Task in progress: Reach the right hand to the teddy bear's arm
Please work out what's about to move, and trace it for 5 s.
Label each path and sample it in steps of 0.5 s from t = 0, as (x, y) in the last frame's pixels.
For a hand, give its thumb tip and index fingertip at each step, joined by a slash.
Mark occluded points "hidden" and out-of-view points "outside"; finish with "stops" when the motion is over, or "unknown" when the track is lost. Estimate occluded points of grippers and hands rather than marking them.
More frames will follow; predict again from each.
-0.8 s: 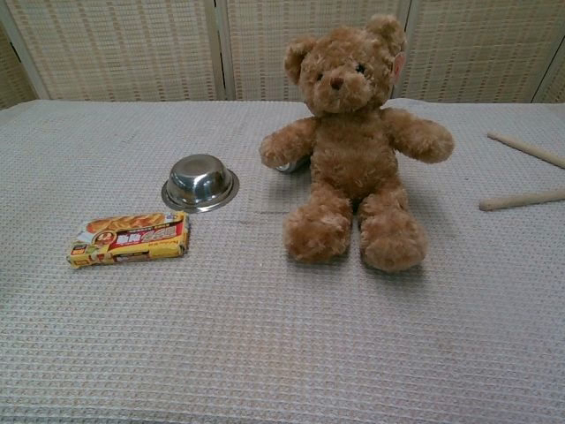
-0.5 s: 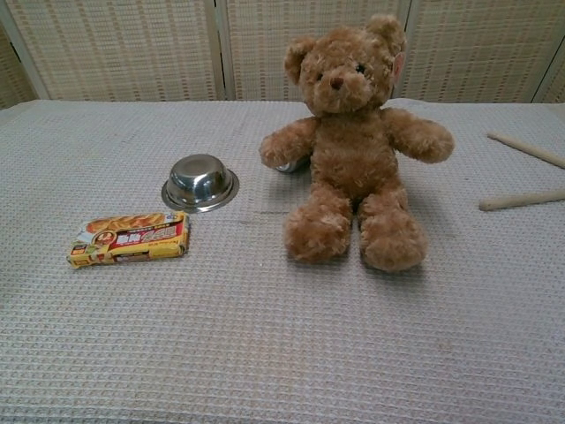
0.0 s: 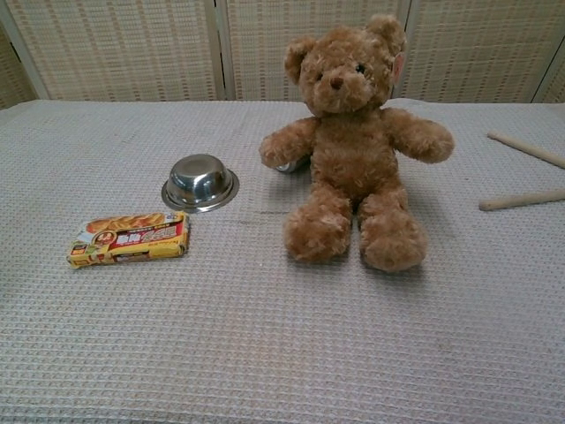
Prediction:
right robot hand: outside (547, 178)/(531, 122) (497, 172)/(482, 120) (454, 168)/(440, 118) (436, 165)/(428, 123) (430, 162)/(427, 129) (437, 145)/(433, 115) (435, 150)/(431, 120) (439, 151)/(435, 120) (443, 150)/(439, 120) (450, 134)/(446, 105)

